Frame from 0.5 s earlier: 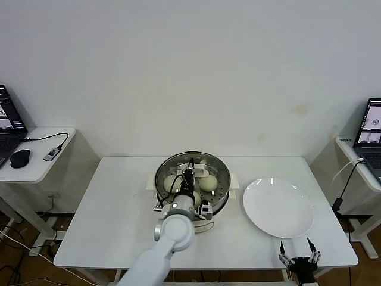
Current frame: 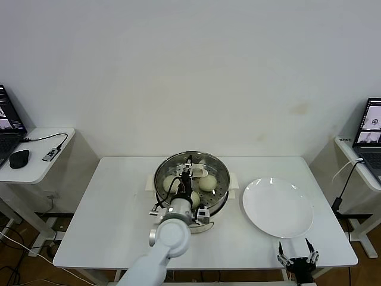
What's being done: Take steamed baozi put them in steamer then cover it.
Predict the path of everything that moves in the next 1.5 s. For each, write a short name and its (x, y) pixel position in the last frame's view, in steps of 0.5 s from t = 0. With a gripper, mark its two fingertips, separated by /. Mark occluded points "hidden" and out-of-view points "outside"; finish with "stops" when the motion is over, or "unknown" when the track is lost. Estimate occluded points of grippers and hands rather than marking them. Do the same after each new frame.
robot's left gripper: (192, 155)/(193, 164) (175, 156)/(182, 175) (132, 187)/(157, 201) (105, 225)/(132, 227)
robot's right gripper: (306, 239)/(281, 241) (305, 240)/(280, 243) (298, 234)/(273, 238) (288, 234)/(263, 239)

